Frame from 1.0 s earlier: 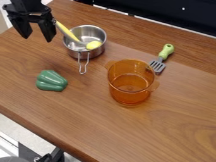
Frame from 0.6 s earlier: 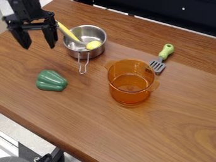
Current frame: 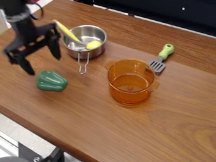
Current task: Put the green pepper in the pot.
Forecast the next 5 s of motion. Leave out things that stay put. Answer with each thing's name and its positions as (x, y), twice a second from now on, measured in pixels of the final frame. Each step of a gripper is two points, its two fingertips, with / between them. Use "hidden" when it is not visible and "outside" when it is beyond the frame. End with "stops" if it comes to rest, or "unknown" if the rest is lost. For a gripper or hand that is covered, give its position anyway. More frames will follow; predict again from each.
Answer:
green toy pepper: (51, 81) (51, 81) (50, 81) (50, 81) (50, 81) (48, 71) (84, 65) (129, 67) (138, 71) (133, 79) (126, 87)
black robot gripper: (33, 75)/(59, 60) (47, 84)/(65, 65) (45, 86)/(64, 69) (43, 89)/(62, 73) (41, 91)/(61, 77) (39, 82)/(61, 67) (74, 76)/(95, 61) (118, 77)/(138, 62) (127, 79)/(146, 65) (124, 80)/(145, 68) (119, 72)/(142, 61)

